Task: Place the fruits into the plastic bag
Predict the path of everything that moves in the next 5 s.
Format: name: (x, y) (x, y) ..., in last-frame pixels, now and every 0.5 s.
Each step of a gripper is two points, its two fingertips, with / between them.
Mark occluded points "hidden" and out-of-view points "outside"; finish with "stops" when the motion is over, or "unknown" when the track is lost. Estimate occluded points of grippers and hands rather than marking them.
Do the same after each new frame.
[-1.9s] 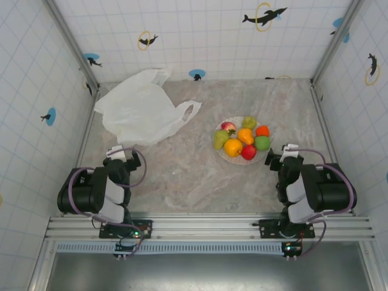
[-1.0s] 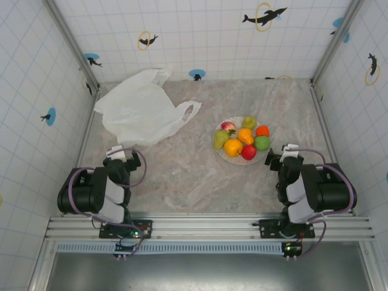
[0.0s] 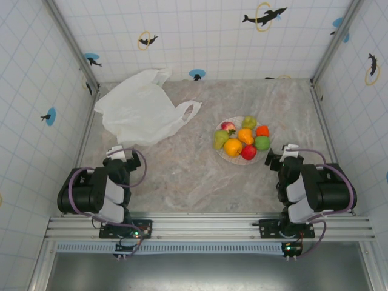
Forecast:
white plastic bag: (142, 110) (142, 110) (142, 110) (141, 114) (139, 118) (137, 126) (135, 138) (135, 138) (135, 138) (138, 136) (154, 130)
robot's left gripper: (113, 154)/(133, 149) (100, 156)/(118, 145) (115, 141)/(131, 129) (169, 115)/(187, 114) (179, 123)/(180, 123) (156, 159)/(163, 158) (149, 131)/(166, 129) (152, 136)/(169, 137) (151, 135)/(163, 137) (153, 135)/(154, 135) (163, 120)/(163, 120)
robot's right gripper: (271, 149)/(293, 152) (289, 139)/(310, 149) (273, 134)/(295, 140) (257, 132)/(281, 134) (257, 134)/(280, 136) (255, 136)/(277, 138) (250, 135)/(272, 136) (249, 135)/(272, 136) (248, 136)/(271, 137) (249, 136)/(271, 137) (227, 136)/(248, 129)

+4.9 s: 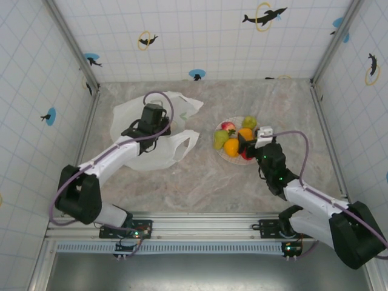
white plastic bag: (152, 130) (160, 129) (165, 127) (165, 128) (164, 129) (164, 129) (164, 129) (164, 130) (167, 130) (170, 132) (174, 133)
green pear: (221, 139) (221, 139) (221, 139) (221, 139) (221, 139) (220, 139) (220, 137) (216, 138) (202, 145) (189, 137) (185, 134)
robot's left gripper: (163, 122)/(163, 122) (161, 121)/(161, 121) (166, 116)/(166, 116) (164, 120)/(164, 120) (163, 120)/(163, 120) (163, 120)/(163, 120) (163, 120)/(163, 120) (165, 120)/(165, 120) (168, 120)/(168, 120) (175, 124)/(175, 124) (178, 123)/(178, 123)
robot's right gripper: (239, 134)/(261, 130) (201, 143)/(217, 129) (217, 134)/(236, 127) (209, 134)/(226, 128) (210, 137)/(227, 131) (212, 139)/(226, 134) (213, 136)/(224, 132) (219, 135)/(231, 131) (197, 146)/(206, 137) (181, 137)/(191, 129) (182, 134)/(192, 132)

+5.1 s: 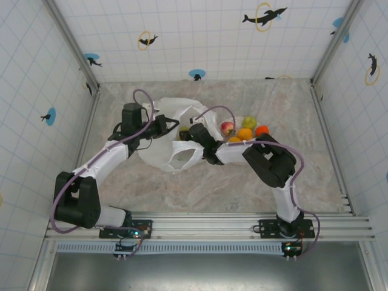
green pear: (184, 133) hidden hidden (169, 133) (167, 133) (166, 133) (166, 133) (166, 133) hidden hidden hidden
round orange: (233, 146) hidden hidden hidden hidden (233, 146) (233, 147) (233, 147) (232, 143) (232, 136) (201, 139)
robot's right gripper: (181, 132)/(191, 132) (169, 124)/(180, 127) (175, 134)/(187, 134) (187, 143)/(199, 136) (200, 152)/(209, 140) (223, 137)/(238, 127) (224, 144)/(242, 133) (223, 150)/(239, 139) (224, 150)/(237, 141) (227, 140)/(241, 132) (196, 145)/(207, 133)

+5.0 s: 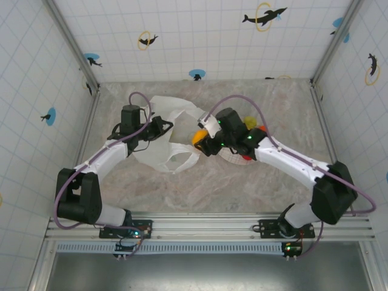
round orange: (201, 139) (189, 147) (184, 136) (182, 131) (181, 128) (183, 125) stops
robot's right gripper: (196, 145)/(207, 133) (183, 153)/(194, 142) (177, 138)/(191, 133) (172, 125)/(186, 125) (173, 122)/(187, 124) (172, 129)/(190, 128) (179, 146)/(196, 138) (188, 153)/(202, 140) (207, 150)/(220, 135) (220, 114)/(238, 110) (220, 118)/(236, 114)

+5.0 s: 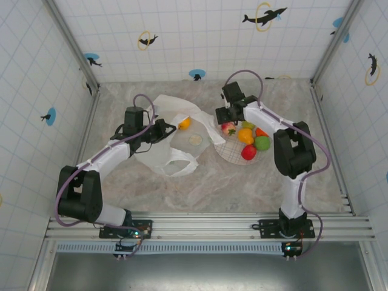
red-yellow pomegranate: (229, 129) (229, 129) (229, 128) (230, 117) (198, 129) (190, 146) (180, 145) (176, 139) stops
robot's right gripper: (220, 118)/(236, 114) (220, 129)/(236, 124) (222, 130)/(233, 126) (223, 121)/(235, 117) (192, 134)/(202, 125) (188, 155)/(196, 146) (177, 151)/(187, 144) (168, 140)/(180, 138) (165, 137)/(179, 135) (177, 145)/(192, 137) (186, 147)/(200, 134)

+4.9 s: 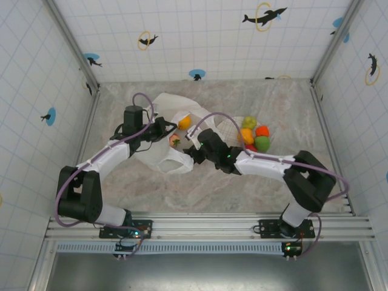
orange-yellow pear: (246, 136) hidden (246, 136) (246, 136) (244, 137) (238, 132) (214, 126) (199, 136) (190, 142) (183, 140) (178, 138)
robot's right gripper: (185, 150)/(198, 137) (214, 128)/(232, 118) (234, 135)/(253, 129) (236, 138)/(253, 131) (237, 137)/(250, 131) (228, 130)/(240, 124) (209, 122)/(221, 115) (183, 148)/(192, 138) (184, 143)/(195, 136) (178, 133)/(189, 128) (171, 128)/(183, 125)

